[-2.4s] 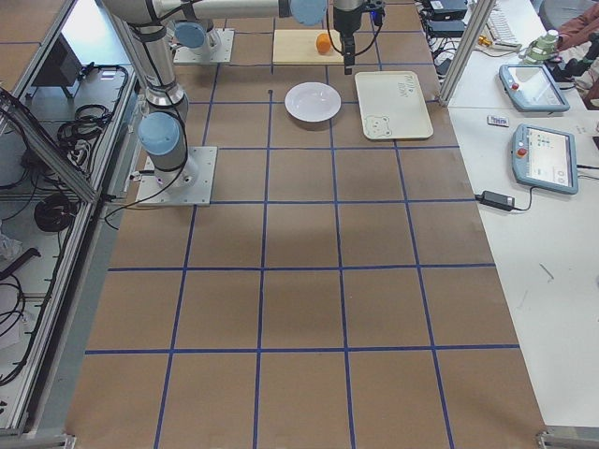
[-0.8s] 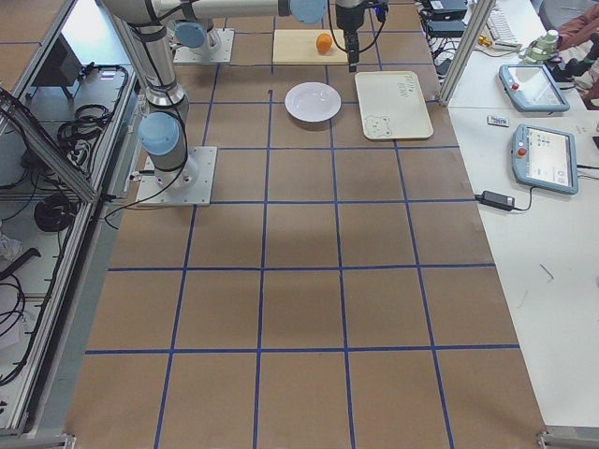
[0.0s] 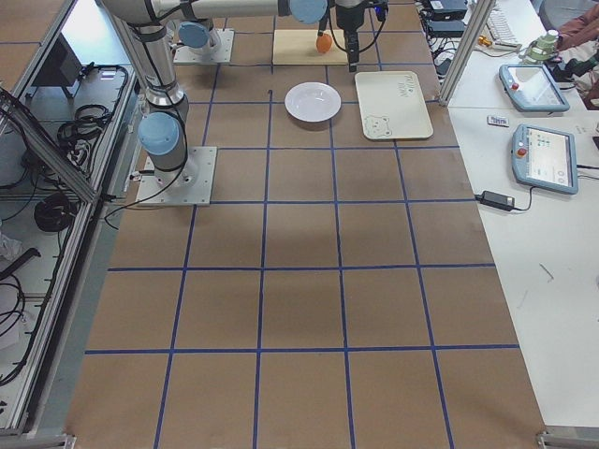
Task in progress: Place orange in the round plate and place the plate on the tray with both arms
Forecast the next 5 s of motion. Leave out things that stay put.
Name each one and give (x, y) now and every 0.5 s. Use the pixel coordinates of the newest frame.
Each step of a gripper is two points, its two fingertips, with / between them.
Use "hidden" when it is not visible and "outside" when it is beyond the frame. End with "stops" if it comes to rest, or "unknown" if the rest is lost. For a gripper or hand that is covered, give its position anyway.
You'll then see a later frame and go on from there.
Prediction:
orange: (324, 43) (325, 41) (326, 39) (327, 37) (326, 47) (323, 59) (318, 77) (309, 98) stops
robot's left gripper: (321, 22)/(320, 35) (323, 37)/(322, 50) (326, 37)/(324, 50) (327, 32)/(327, 45) (329, 34)/(328, 43) (329, 44)/(329, 54) (316, 80)/(316, 90) (308, 94)/(308, 105) (322, 59)/(324, 70) (320, 1)/(321, 12) outside
robot's right gripper: (350, 54)/(353, 72) (350, 54)/(353, 72) (350, 54)/(353, 72) (350, 53)/(353, 72) (350, 54)/(352, 72) (350, 54)/(352, 72) (350, 54)/(353, 72) (351, 54)/(355, 72) (352, 51)/(356, 69) (354, 58)/(357, 77) (349, 72)/(351, 93)

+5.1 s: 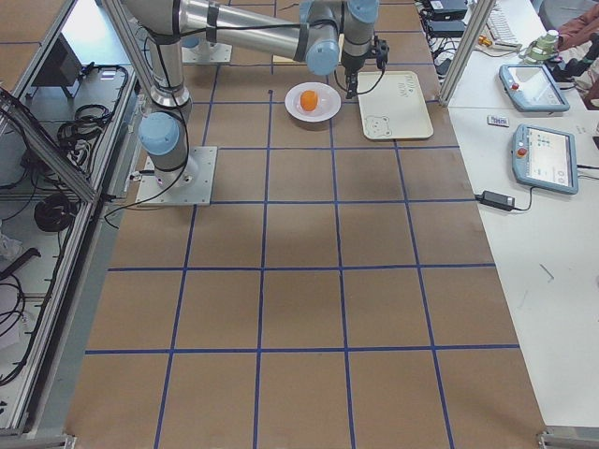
white round plate: (313, 102) (313, 102) (313, 102) (313, 102) (313, 102) (320, 98) (337, 95) (366, 94) (384, 95) (395, 97) (397, 98)
robot's right gripper: (348, 76)/(349, 98) (325, 99)/(324, 121) (313, 104)/(312, 126) (312, 108)/(311, 128) (311, 116)/(311, 124) (315, 115)/(314, 117) (331, 110)/(331, 111) (361, 106)/(361, 108) (391, 109)/(390, 111) (392, 111)/(391, 113) (397, 102)/(391, 123)

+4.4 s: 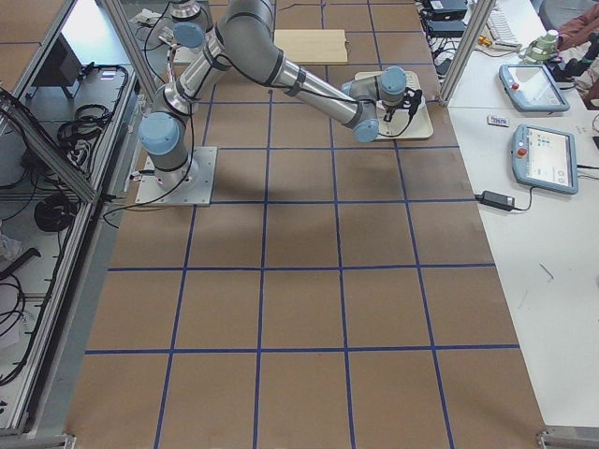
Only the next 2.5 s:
robot's right gripper: (393, 110)/(392, 112) (396, 103)/(390, 121) (400, 109)/(396, 129) (374, 87)/(372, 105) (344, 58)/(344, 74) (334, 54)/(336, 71)

